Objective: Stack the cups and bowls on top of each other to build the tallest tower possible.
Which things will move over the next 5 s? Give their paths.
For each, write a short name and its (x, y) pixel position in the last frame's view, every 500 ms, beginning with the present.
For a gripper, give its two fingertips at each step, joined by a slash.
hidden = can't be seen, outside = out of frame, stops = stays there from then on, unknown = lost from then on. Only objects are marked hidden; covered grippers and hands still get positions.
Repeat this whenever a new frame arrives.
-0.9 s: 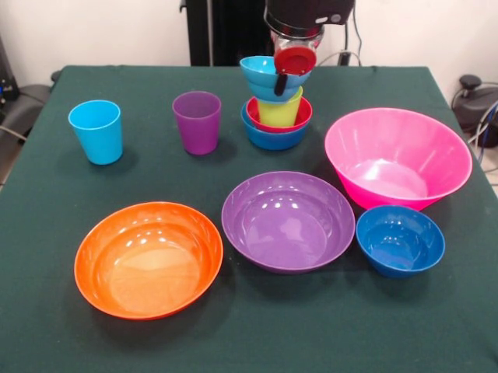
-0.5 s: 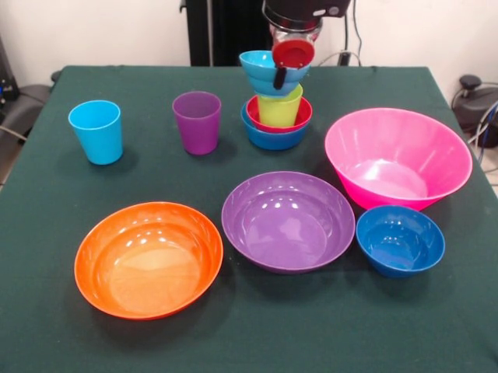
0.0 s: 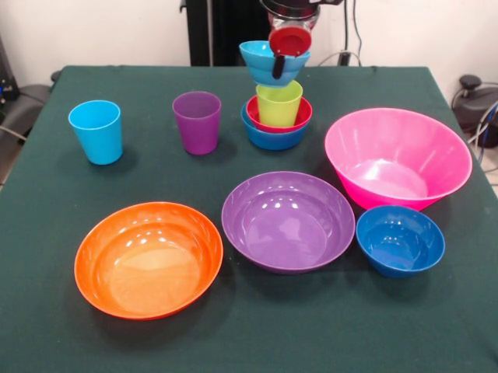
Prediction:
light blue ribbed bowl: (274, 62) (275, 61) (281, 64) (281, 67) (282, 68) (282, 68) (282, 69) (281, 73) (280, 78) stops
gripper: (274, 73)/(274, 73) (275, 72)/(275, 72) (280, 74)/(280, 74) (283, 80)/(283, 80) (283, 80)/(283, 80) (282, 80)/(282, 80) (282, 81)/(282, 81) (283, 82)/(282, 79) (283, 90)/(281, 71) (287, 91)/(285, 72) (297, 74)/(294, 55)

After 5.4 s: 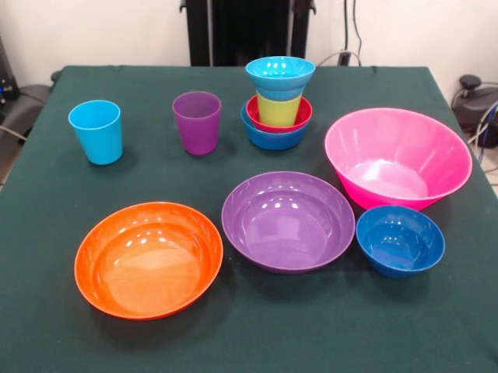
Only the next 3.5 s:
gripper: outside outside outside (81, 90)/(82, 80) (114, 155)/(114, 142) (137, 158)/(133, 144) (130, 144)/(126, 132) (119, 143)/(117, 130)

